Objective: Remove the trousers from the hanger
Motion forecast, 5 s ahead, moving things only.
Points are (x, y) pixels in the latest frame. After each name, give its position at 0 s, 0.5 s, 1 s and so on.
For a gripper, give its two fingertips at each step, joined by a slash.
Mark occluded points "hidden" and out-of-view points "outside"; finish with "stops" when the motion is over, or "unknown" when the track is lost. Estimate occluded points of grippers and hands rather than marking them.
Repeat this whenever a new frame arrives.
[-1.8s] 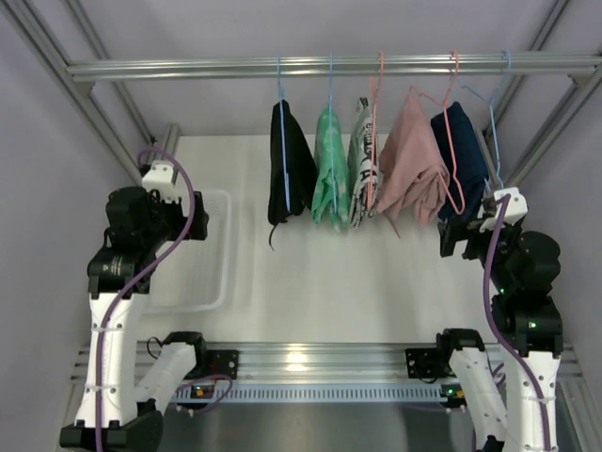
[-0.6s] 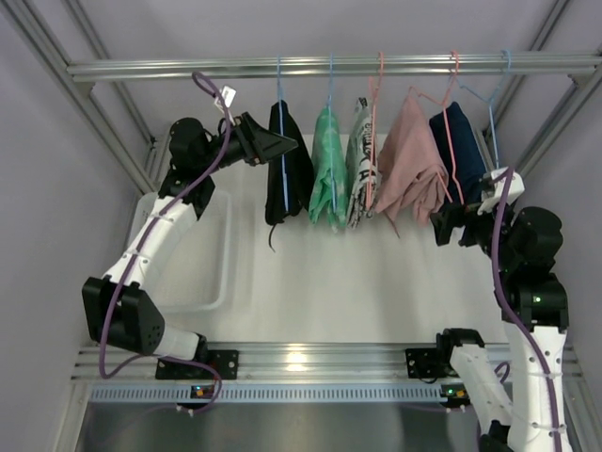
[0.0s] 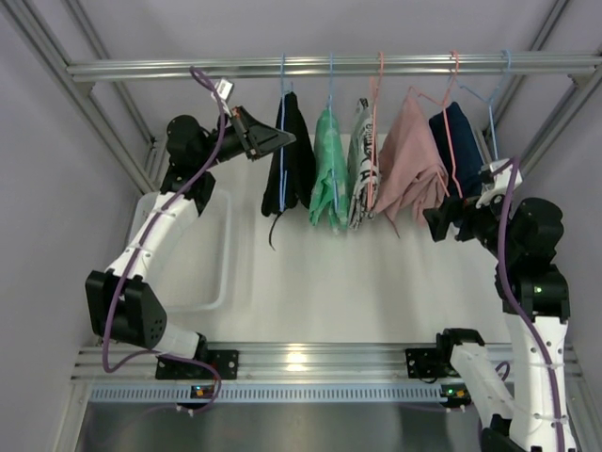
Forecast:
black trousers: (289, 160) (290, 151) (270, 164) (265, 169) (264, 174) (262, 178) (264, 176) (267, 172) (268, 166) (272, 169) (277, 170)
blue wire hanger: (283, 133) (275, 127) (254, 162) (249, 170) (246, 175) (247, 177) (249, 174) (250, 171) (251, 166) (257, 165) (261, 162)
robot's left gripper: (295, 137)/(295, 136) (286, 130)/(286, 130) (266, 171)/(266, 171) (260, 185)/(260, 185) (259, 188)/(259, 188) (259, 185)/(259, 185) (259, 184)/(259, 184) (262, 179)/(262, 179) (263, 178)/(263, 178) (204, 170)/(231, 183) (228, 228)/(252, 247)
robot's right gripper: (425, 209)/(463, 199) (421, 190)/(455, 178) (369, 162)/(393, 146) (292, 165)/(304, 154) (245, 159)/(253, 158) (233, 151)/(239, 153) (240, 151)/(245, 152) (246, 148)/(251, 149) (232, 151)/(233, 151) (237, 150)/(237, 151) (241, 143)/(242, 144)

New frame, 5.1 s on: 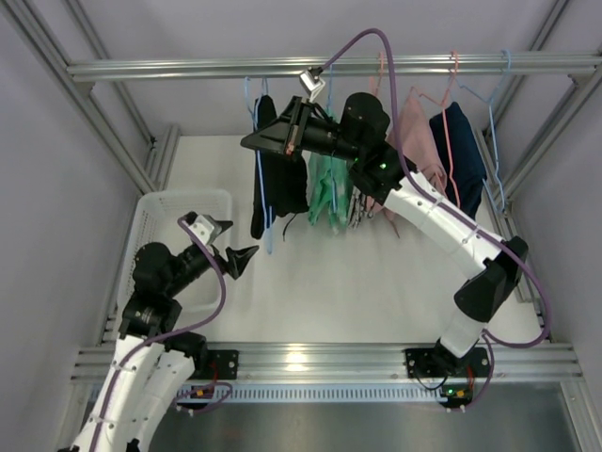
black trousers: (278, 169) (280, 170) (278, 171) (268, 168) (239, 165) (218, 150) (132, 169) (93, 203) (136, 239) (177, 254) (184, 262)
robot's left gripper: (234, 223)/(258, 245) (249, 196)/(272, 217) (258, 190)/(272, 202) (252, 166)/(252, 166) (221, 116)/(221, 116) (179, 70)/(179, 70) (53, 46)/(53, 46) (37, 140)/(38, 140) (96, 185)/(97, 185) (164, 217)/(165, 217) (174, 218)/(205, 217)
robot's right gripper: (242, 141)/(242, 142) (244, 136)/(244, 137) (244, 135)/(244, 136) (247, 140)/(247, 140) (259, 161)/(259, 161) (260, 168)/(260, 168) (261, 172)/(262, 172) stops

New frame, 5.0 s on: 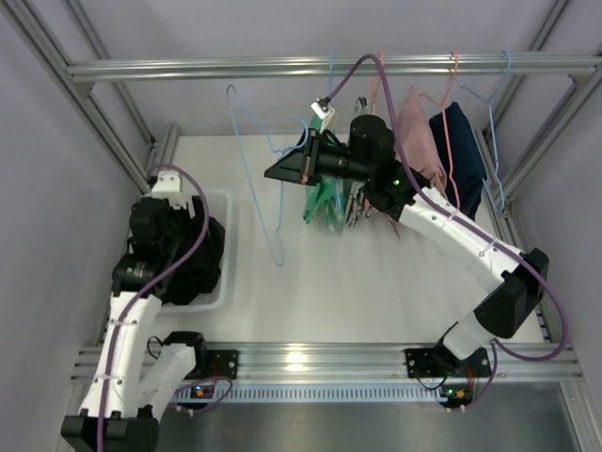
blue wire hanger: (266, 169) (261, 180) (259, 179) (255, 177) (254, 175) (238, 168) (235, 121) (238, 117) (232, 128) stops
robot's left gripper: (174, 218)/(205, 217) (209, 190)/(236, 204) (236, 202)/(259, 214) (247, 199)/(262, 207) (254, 199)/(254, 199) (237, 195)/(237, 195) (234, 140)/(234, 140) (242, 135)/(242, 135) (229, 141)/(248, 139) (173, 138)/(214, 149) (180, 151)/(220, 164)
robot's right gripper: (266, 172)/(266, 173) (260, 177)/(261, 178) (253, 174)/(253, 175) (249, 175)/(249, 175) (247, 173)/(249, 174) (239, 177)/(264, 185) (266, 174)/(286, 163) (287, 183)/(306, 160) (300, 177)/(321, 156) (350, 150)/(372, 137) (322, 149)/(335, 148)

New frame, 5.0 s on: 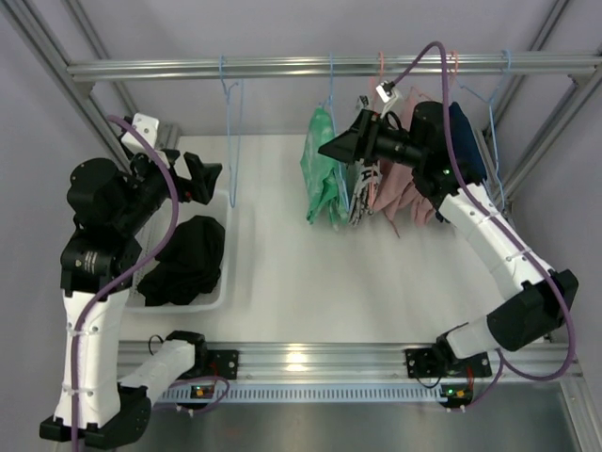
green tie-dye trousers: (323, 169) (316, 169) (320, 164) (330, 154) (327, 148) (332, 147) (335, 147) (331, 146) (332, 146) (333, 146) (305, 146)
blue wire hanger: (334, 135) (331, 135) (338, 130) (345, 123) (345, 118) (346, 116) (346, 115) (346, 113) (348, 114) (353, 122) (340, 145)
pink wire hanger: (374, 130) (360, 130) (357, 130) (361, 130) stops
robot's left gripper: (179, 151)/(219, 164) (181, 157)/(221, 169) (184, 157)/(223, 168) (185, 154)/(224, 166) (199, 146)/(235, 172) (243, 151)/(271, 187) (285, 180)/(312, 212) (295, 170)/(325, 195) (297, 158)/(327, 180) (315, 153)/(316, 154) (292, 104)/(296, 106)
robot's right gripper: (320, 149)/(332, 149) (309, 139)/(309, 140) (312, 137)/(312, 137) (319, 129)/(319, 129) (311, 132)/(311, 132) (312, 128)/(312, 128) (315, 119)/(315, 119) (315, 116)/(315, 116) (315, 116)/(315, 116) (321, 125)/(321, 125) (321, 161)/(322, 161)

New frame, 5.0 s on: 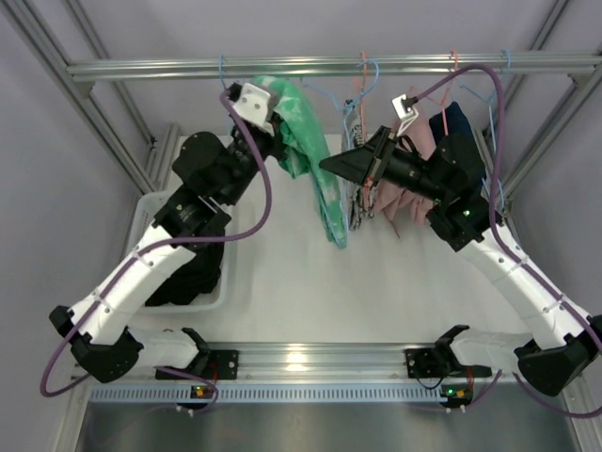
green tie-dye trousers: (303, 146) (279, 80) (210, 71) (77, 191) (142, 245) (180, 244) stops
blue wire hanger: (340, 146) (336, 153) (327, 156) (331, 158) (331, 159) (332, 158) (322, 150) (296, 134) (289, 133) (285, 132) (282, 131)
black-and-white printed trousers: (360, 165) (337, 163) (355, 163) (345, 164) (344, 164) (350, 163) (340, 164) (354, 163) (341, 164) (342, 164) (346, 164)
robot's left gripper: (292, 104)/(295, 106) (254, 29)/(258, 30) outside outside (125, 208)/(128, 207) (154, 222)/(167, 222) (136, 213)/(179, 215) (122, 181)/(169, 179) (127, 178)/(173, 175) (160, 164)/(201, 168) (179, 167)/(216, 170)
robot's right gripper: (321, 161)/(322, 161) (313, 166)/(313, 166) (308, 173)/(308, 173) (313, 175)/(313, 174) (313, 176)/(313, 176) (316, 175)/(317, 174) (304, 167)/(304, 167) (273, 140)/(273, 141) (262, 140)/(263, 141) (266, 153)/(288, 160) (365, 161)/(395, 145)

